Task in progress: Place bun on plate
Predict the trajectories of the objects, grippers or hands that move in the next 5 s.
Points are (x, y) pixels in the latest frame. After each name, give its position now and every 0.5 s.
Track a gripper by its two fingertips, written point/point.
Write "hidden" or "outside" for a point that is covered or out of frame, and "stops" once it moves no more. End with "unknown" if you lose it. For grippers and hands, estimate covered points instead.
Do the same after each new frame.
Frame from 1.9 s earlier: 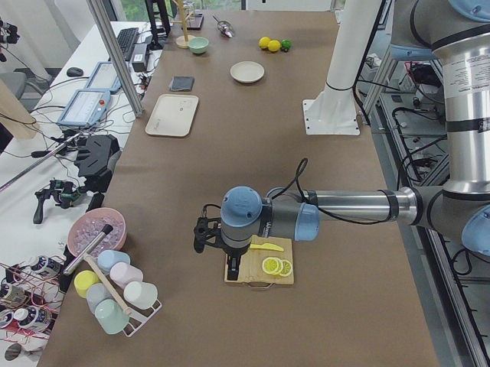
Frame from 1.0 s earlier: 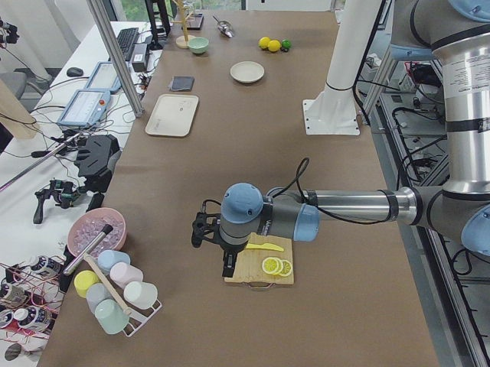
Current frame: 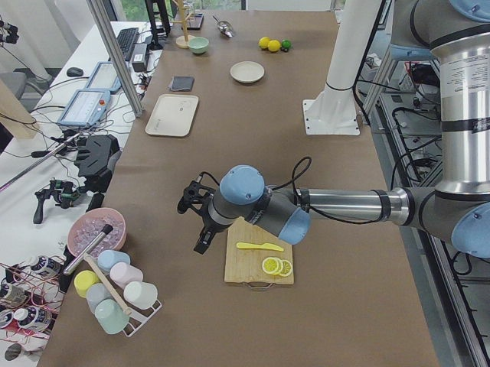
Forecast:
cream round plate: (247, 72) (247, 72) (247, 72) (247, 72) (247, 72) (247, 72) (247, 72) (247, 72) (247, 73) (247, 75) (247, 84)
robot's left gripper: (199, 246)/(213, 221) (201, 235)/(216, 210) (197, 228)/(213, 205) (195, 223)/(211, 200) (204, 214)/(215, 190) (207, 209)/(218, 186) (208, 206)/(219, 182) (208, 204)/(219, 181) (209, 202)/(220, 179) (210, 205)/(221, 182) (222, 216)/(230, 193)
robot's right gripper: outside outside outside outside outside (248, 18)/(249, 15) (249, 46)/(251, 41) (247, 65)/(248, 60) (251, 67)/(252, 65) (252, 66)/(252, 65) (248, 71)/(248, 71)

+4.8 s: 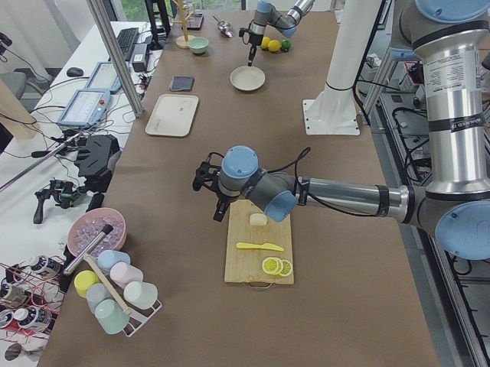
cream round plate: (247, 78) (246, 94) (251, 109) (253, 112) stops
pale bun: (258, 219) (258, 219) (258, 219) (258, 219) (258, 219) (258, 221) (255, 198) (252, 168) (248, 139) (251, 123) (255, 111)
robot's left gripper: (218, 215)/(227, 192) (228, 214)/(235, 192) (238, 206)/(242, 185) (244, 215)/(248, 195) (254, 227)/(258, 207) (256, 230)/(259, 214) (255, 218)/(256, 214) (245, 183)/(245, 181) (246, 140)/(246, 138) (256, 117)/(256, 115) (257, 113)/(257, 108)
robot's right gripper: (250, 68)/(250, 68) (248, 80)/(248, 80) (256, 95)/(256, 95) (258, 98)/(259, 96) (246, 78)/(251, 72) (229, 46)/(233, 40) (228, 24)/(230, 18) (237, 8)/(237, 2) (249, 5)/outside (254, 6)/(254, 0) (255, 6)/(255, 0)

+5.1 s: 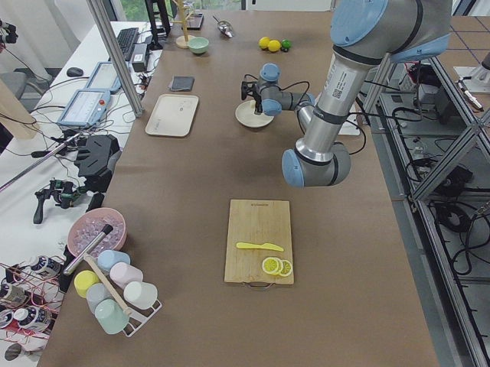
robot's left gripper: (256, 113)/(257, 107) (256, 115)/(257, 100) (255, 114)/(255, 99) (243, 117)/(246, 104) (208, 156)/(218, 142) (190, 229)/(204, 208) (224, 269)/(233, 241) (230, 281)/(238, 253) (230, 292)/(238, 264) (231, 299)/(239, 271) (231, 300)/(240, 272)

